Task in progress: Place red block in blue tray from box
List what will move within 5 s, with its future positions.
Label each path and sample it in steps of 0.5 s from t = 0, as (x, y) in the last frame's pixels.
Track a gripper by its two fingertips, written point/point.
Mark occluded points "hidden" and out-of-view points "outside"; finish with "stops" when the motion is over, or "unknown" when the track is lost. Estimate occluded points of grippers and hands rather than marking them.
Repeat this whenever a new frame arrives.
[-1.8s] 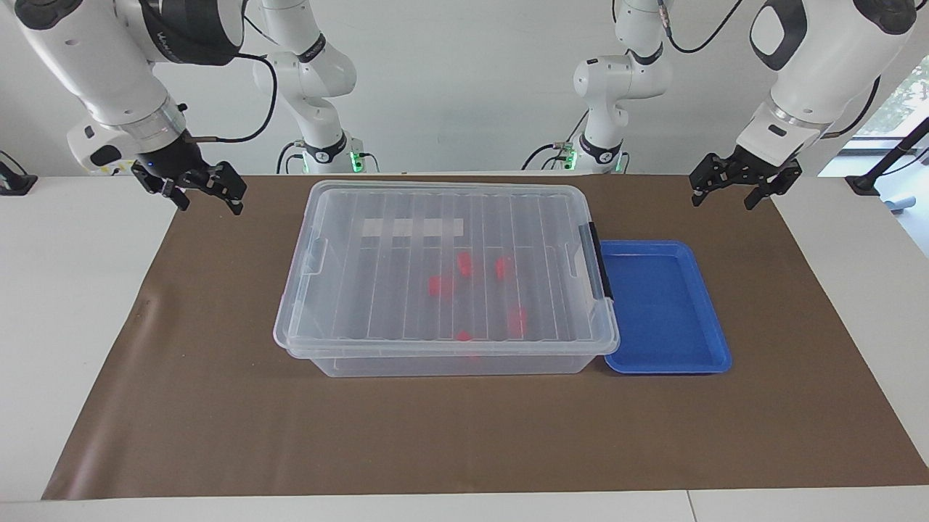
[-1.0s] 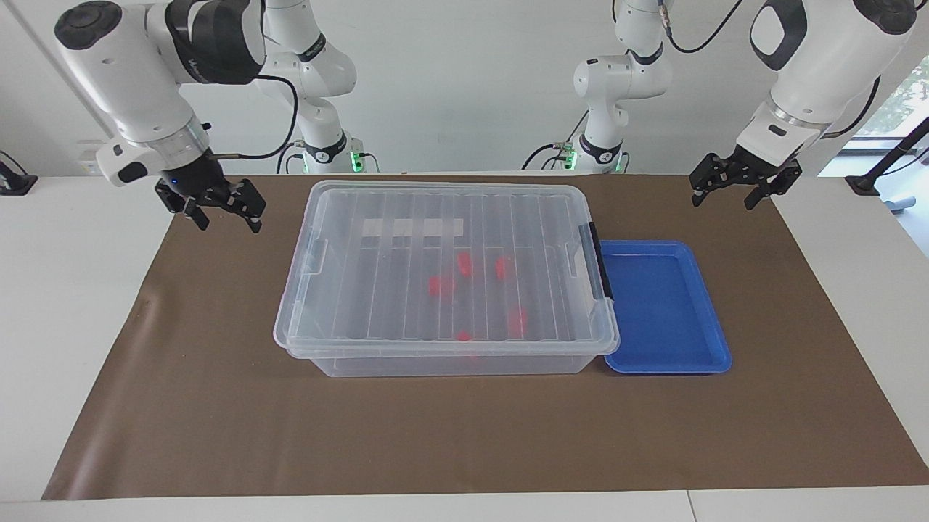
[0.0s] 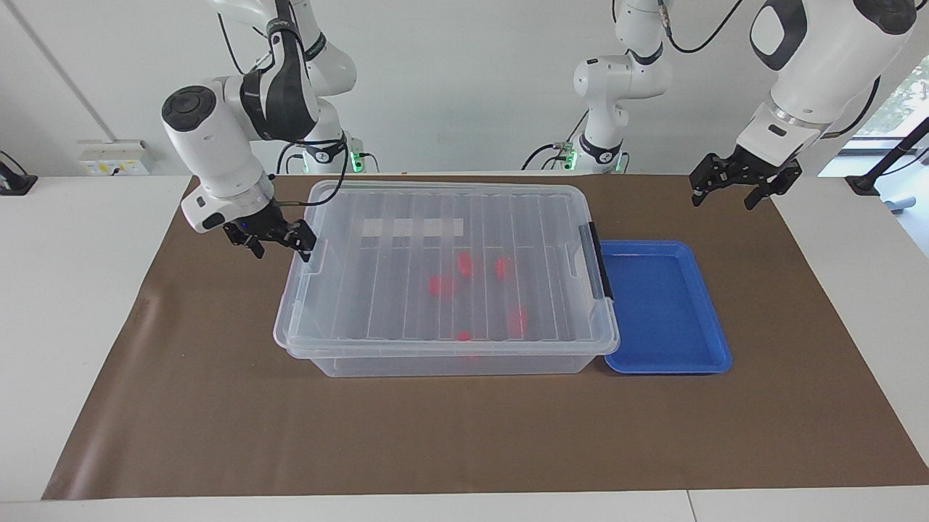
clear plastic lid: (447, 264) (430, 264) (403, 264) (375, 264) (356, 264) (340, 264) (329, 264) (321, 264) stops
red block: (517, 320) (517, 320) (517, 320) (517, 320) (517, 320) (517, 320) (517, 320) (517, 320) (517, 320) (518, 320) (538, 299)
robot's left gripper: (701, 201)/(750, 203) (701, 201)/(750, 203) (701, 201)/(750, 203) (699, 201)/(748, 203) (673, 206)/(724, 211) (589, 222)/(638, 227) (524, 265)/(568, 268) (511, 298)/(551, 300) (502, 316)/(541, 318) (508, 320)/(524, 319) (525, 308)/(540, 308)
robot's right gripper: (263, 255)/(306, 258) (245, 257)/(289, 258) (209, 262)/(254, 260) (187, 262)/(233, 259) (164, 261)/(211, 257) (146, 262)/(196, 258) (135, 262)/(185, 259) (126, 262)/(177, 258) (123, 261)/(175, 258) (135, 246)/(189, 241) (204, 215)/(256, 216)

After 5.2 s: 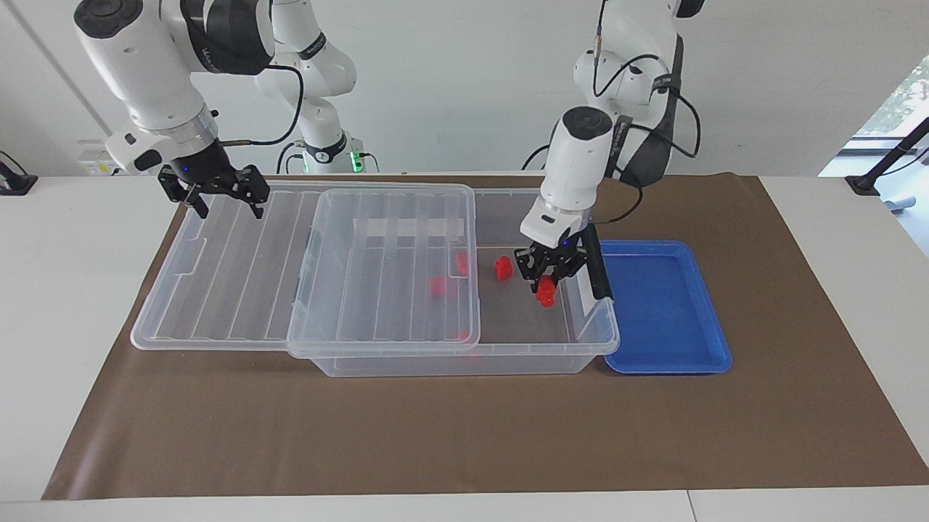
clear plastic lid: (318, 264) (318, 264) (318, 264) (318, 264) (318, 264) (325, 264) (359, 265) (392, 265) (425, 266) (446, 267) (453, 267)
red block: (546, 291) (606, 263) (652, 284) (658, 301) (660, 312) stops
robot's left gripper: (537, 289)/(553, 288) (598, 260)/(615, 260) (643, 282)/(658, 281) (651, 300)/(665, 299) (653, 311)/(667, 310) (645, 311)/(667, 310) (647, 292)/(689, 290) (661, 253)/(709, 252) (687, 216)/(739, 216) (697, 213)/(748, 214) (703, 210)/(754, 211)
robot's right gripper: (206, 214)/(258, 215) (204, 214)/(255, 215) (187, 223)/(213, 222) (148, 250)/(149, 250) (154, 259)/(154, 259) (171, 263)/(171, 263) (201, 268)/(201, 268) (237, 271)/(237, 271) (273, 270)/(274, 270) (294, 268)/(295, 268) (272, 257)/(287, 258)

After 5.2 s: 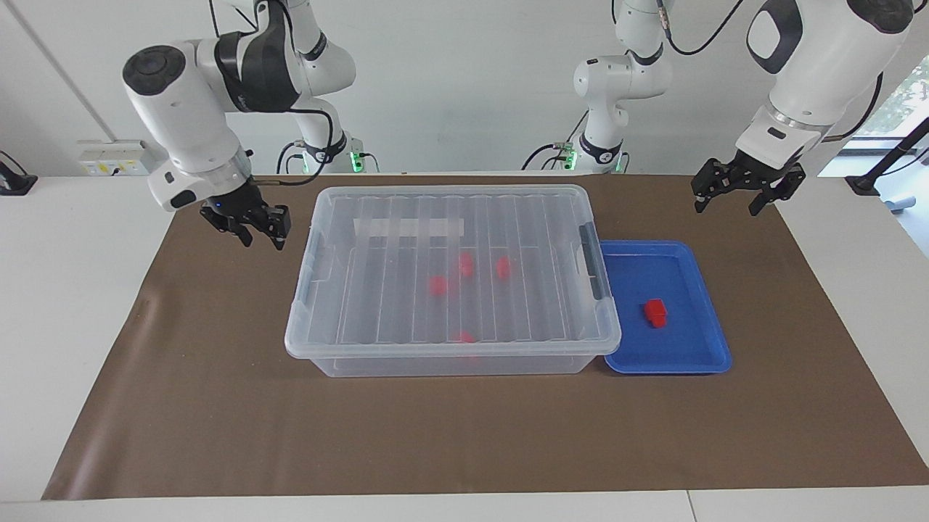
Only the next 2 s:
robot's right gripper: (253, 244)/(280, 247) (178, 198)/(228, 202) (168, 199)/(218, 202) (183, 193)/(235, 194) (182, 190)/(233, 191)

